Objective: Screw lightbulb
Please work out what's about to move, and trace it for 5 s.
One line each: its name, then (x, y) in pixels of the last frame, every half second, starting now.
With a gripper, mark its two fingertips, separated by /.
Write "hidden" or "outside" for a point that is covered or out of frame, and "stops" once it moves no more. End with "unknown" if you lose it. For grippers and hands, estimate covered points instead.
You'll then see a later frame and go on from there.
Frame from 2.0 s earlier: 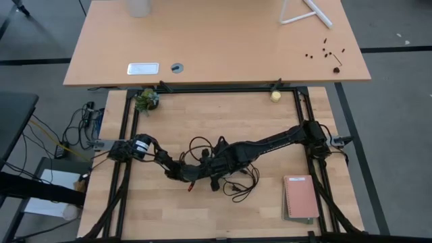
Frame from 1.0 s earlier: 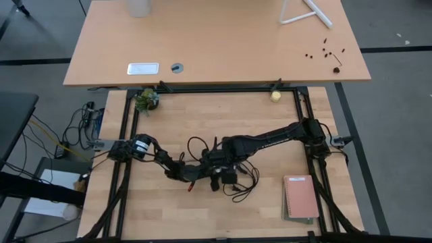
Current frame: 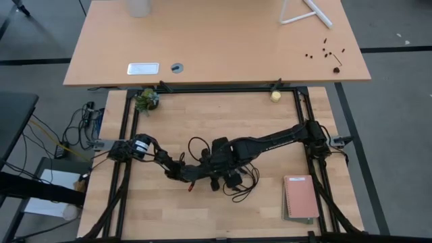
white light bulb: hidden hidden hidden hidden hidden hidden hidden (256, 148) (255, 150) (252, 151) (245, 151)
round silver lamp socket with black cord: hidden hidden hidden hidden hidden (222, 165) (221, 163) (216, 160) stops
robot's left gripper: (226, 161)/(229, 169) (226, 161)/(229, 169) (226, 161)/(229, 169) (226, 162)/(229, 169) (226, 162)/(229, 169) (226, 162)/(229, 169) (223, 158)/(226, 165) (216, 153)/(219, 160) (217, 155)/(221, 164) (212, 154)/(216, 164) (211, 155)/(214, 165)
robot's right gripper: (223, 173)/(217, 157) (228, 170)/(231, 153) (226, 169)/(228, 153) (227, 170)/(228, 154) (227, 167)/(227, 156) (230, 153)/(231, 141) (242, 147)/(244, 135) (253, 154)/(256, 142) (257, 156)/(261, 145) (253, 160)/(258, 149) (253, 158)/(259, 146)

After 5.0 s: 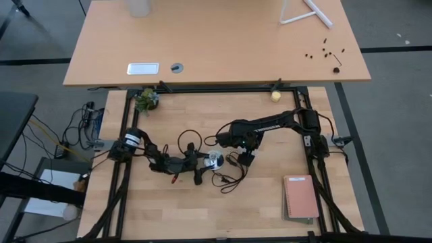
robot's left gripper: (211, 155)/(214, 165) (210, 154)/(213, 164) (200, 148)/(204, 159) (192, 153)/(193, 166) (177, 166)/(173, 180) (169, 169)/(163, 182) (161, 177)/(151, 190) stops
robot's right gripper: (253, 158)/(259, 146) (243, 154)/(249, 142) (235, 159)/(239, 144) (236, 188)/(239, 173) (241, 191)/(240, 176) (248, 182)/(245, 167) (262, 188)/(255, 174) (269, 186)/(262, 173) (268, 184)/(261, 170) (268, 183)/(261, 170) (271, 181)/(264, 167)

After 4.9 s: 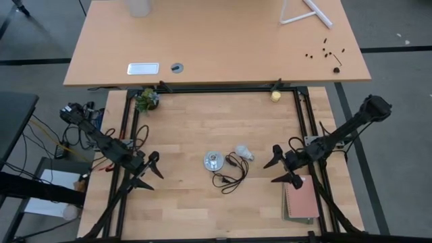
robot's left gripper: (162, 179)/(153, 190) (159, 177)/(150, 187) (161, 172)/(152, 183) (167, 158)/(162, 169) (170, 147)/(167, 158) (170, 138)/(169, 148) (170, 136)/(169, 146) (170, 136)/(169, 146) (171, 137)/(170, 147) (173, 140)/(173, 150) (173, 140)/(173, 150)
robot's right gripper: (271, 181)/(263, 168) (274, 179)/(268, 166) (276, 178)/(269, 165) (276, 162)/(270, 149) (270, 144)/(268, 132) (269, 127)/(272, 117) stops

